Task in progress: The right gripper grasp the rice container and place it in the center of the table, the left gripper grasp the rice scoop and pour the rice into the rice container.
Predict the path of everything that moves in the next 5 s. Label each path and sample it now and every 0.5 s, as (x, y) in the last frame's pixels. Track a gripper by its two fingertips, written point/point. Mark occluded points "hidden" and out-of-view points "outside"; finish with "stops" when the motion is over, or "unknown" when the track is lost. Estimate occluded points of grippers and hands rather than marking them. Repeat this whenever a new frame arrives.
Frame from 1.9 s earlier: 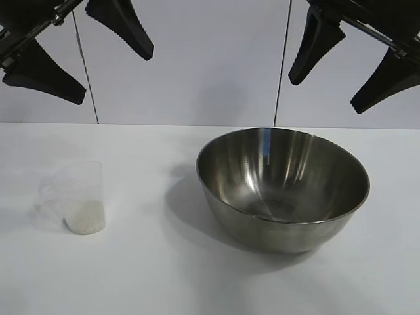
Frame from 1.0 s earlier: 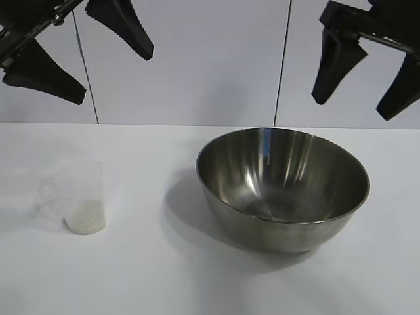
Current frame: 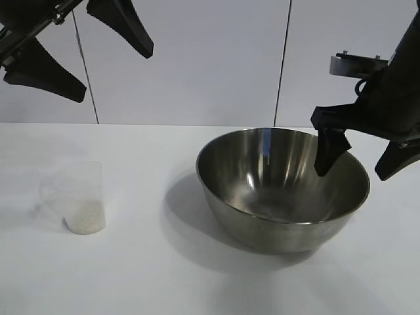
stainless steel bowl: (283, 189) (283, 189) (278, 190) (263, 194) (252, 184) (208, 207) stops
left gripper: (82, 100)/(150, 56) (82, 100)/(150, 56) (83, 98)/(150, 54) (83, 96)/(150, 53) (83, 96)/(150, 53) (83, 96)/(150, 53) (83, 96)/(150, 52) (83, 95)/(150, 51) (83, 92)/(150, 51) (83, 91)/(150, 52) (63, 59)/(127, 37)
right gripper: (320, 175)/(381, 179) (317, 199)/(368, 204) (337, 202)/(350, 199) (321, 202)/(336, 199) (312, 194)/(326, 192) (273, 209)/(289, 206) (259, 203)/(302, 207) (283, 141)/(340, 162) (303, 94)/(368, 128) (306, 89)/(371, 124) (306, 89)/(370, 123)

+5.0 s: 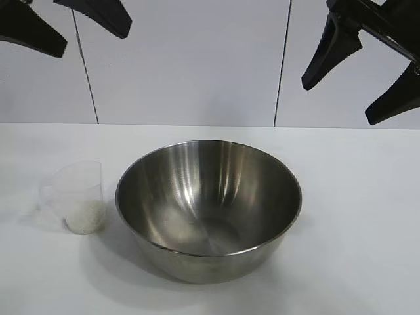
clear plastic measuring cup: (78, 196) (78, 196) (78, 196) (78, 196) (78, 196) (78, 196) (78, 196) (78, 196) (80, 195) (85, 193) (91, 190)
left gripper: (62, 56)/(125, 36) (10, 94)/(65, 88) (0, 79)/(29, 77) (0, 122)/(23, 126) (0, 160)/(29, 169) (0, 177)/(33, 189) (0, 209)/(43, 226) (1, 186)/(59, 206) (6, 195)/(61, 214) (37, 184)/(65, 193) (62, 174)/(70, 176)

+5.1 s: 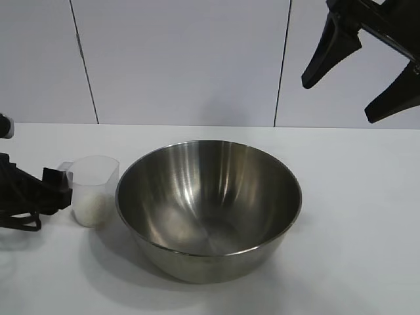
clear plastic measuring cup: (92, 190) (92, 189) (93, 188) (87, 186) (91, 169) (98, 137) (107, 107) (132, 104) (161, 110) (167, 123) (170, 136)
left gripper: (64, 173)/(71, 175) (63, 173)/(70, 175) (63, 173)/(70, 176) (57, 170)/(64, 173) (61, 151)/(68, 155) (69, 115)/(76, 120) (80, 77)/(86, 83) (111, 69)/(116, 77) (150, 68)/(154, 77) (169, 82)/(167, 90) (185, 93)/(182, 102)

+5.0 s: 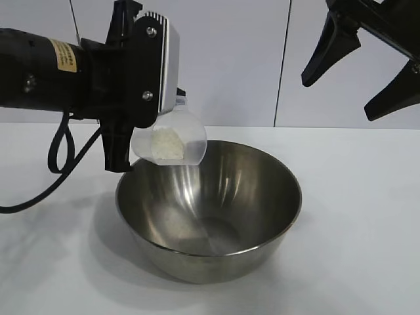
clear plastic measuring cup: (169, 136) (173, 142) (176, 146) (184, 138) (190, 137) (189, 139) (186, 140) (186, 140) (185, 141) (183, 143) (186, 138)
left gripper: (184, 93)/(182, 101) (191, 99)/(187, 107) (199, 102)/(195, 110) (210, 99)/(206, 107) (223, 103)/(216, 111) (225, 108)/(217, 116) (223, 112)/(215, 119) (222, 112)/(215, 120) (222, 115)/(214, 122) (221, 120)/(213, 127) (224, 113)/(215, 120)

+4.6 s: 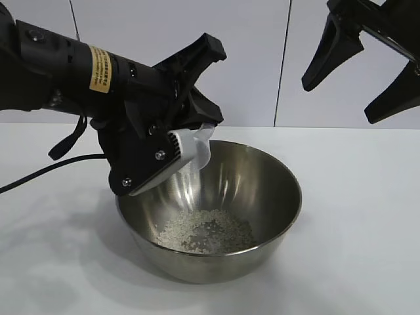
clear plastic measuring cup: (183, 144) (187, 137) (194, 127) (183, 85) (138, 43) (101, 58) (76, 87) (84, 160) (74, 165) (82, 167) (81, 174)
left gripper: (221, 121)/(213, 127) (224, 111)/(216, 118) (228, 96)/(221, 104) (192, 48)/(193, 55) (123, 19)/(131, 23) (84, 37)/(92, 40) (53, 67)/(62, 71) (49, 140)/(58, 144) (40, 146)/(49, 150) (50, 146)/(58, 150) (49, 153)/(57, 157)

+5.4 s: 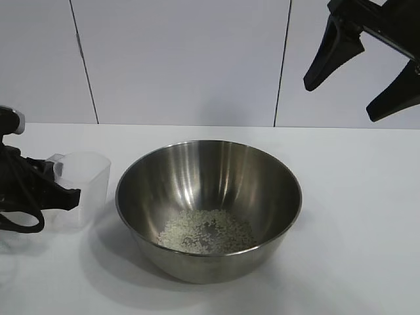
clear plastic measuring cup: (81, 186) (81, 191) (81, 192) (81, 192) stops
left gripper: (51, 165)/(60, 169) (54, 166)/(62, 170) (54, 166)/(62, 171) (51, 169)/(59, 174) (46, 180)/(59, 185) (10, 198)/(50, 212) (0, 205)/(44, 221) (0, 173)/(28, 186) (0, 131)/(17, 137) (1, 99)/(26, 98) (3, 71)/(63, 56)

